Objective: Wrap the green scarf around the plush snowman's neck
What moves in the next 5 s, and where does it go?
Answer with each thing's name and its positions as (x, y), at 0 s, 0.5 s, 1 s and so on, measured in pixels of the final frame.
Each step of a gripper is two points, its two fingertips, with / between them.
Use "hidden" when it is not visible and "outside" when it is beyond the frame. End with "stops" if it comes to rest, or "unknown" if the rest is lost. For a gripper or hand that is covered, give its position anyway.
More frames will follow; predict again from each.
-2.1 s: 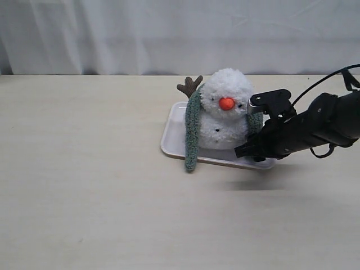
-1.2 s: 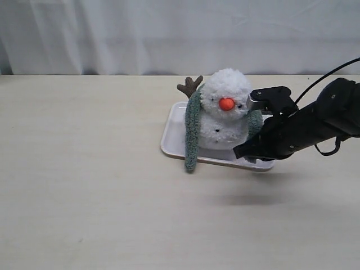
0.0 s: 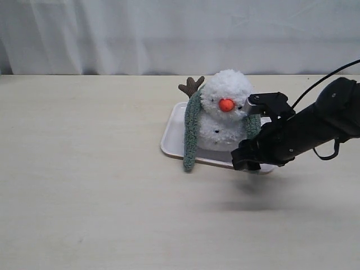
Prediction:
green scarf: (218, 128) (218, 128) (218, 128) (218, 128) (218, 128) (222, 129) (225, 130) (229, 130) (233, 130) (232, 130) (230, 130)
robot's right gripper: (233, 166)/(256, 161) (252, 156)/(281, 152) (164, 164)/(191, 156) (172, 164)/(199, 158) (177, 162)/(197, 159) (190, 163)/(192, 162) (208, 173)/(210, 172) (223, 173)/(224, 171) (241, 167)/(243, 165) (244, 164)/(246, 160) (242, 179)/(267, 163)

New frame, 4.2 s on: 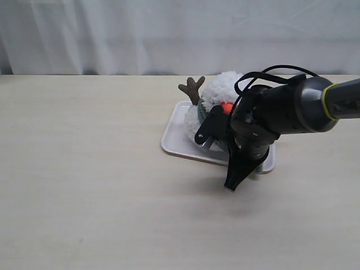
green scarf: (234, 129) (231, 130) (229, 130) (226, 130) (225, 130) (224, 132) (224, 131) (225, 130) (225, 130) (227, 131) (232, 132)
robot's right gripper: (244, 163)/(245, 161) (241, 180)/(256, 160) (232, 162)/(260, 155) (235, 161)/(257, 157) (242, 157)/(244, 157) (236, 161)/(238, 160) (238, 165)/(264, 161) (281, 151)/(309, 151) (272, 152)/(291, 155) (270, 153)/(287, 155) (277, 153)/(279, 153)

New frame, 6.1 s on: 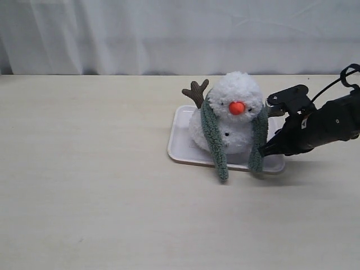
robot's right gripper: (275, 147)/(283, 144) (293, 116)/(309, 113) (353, 80)/outside outside outside outside outside outside outside outside outside

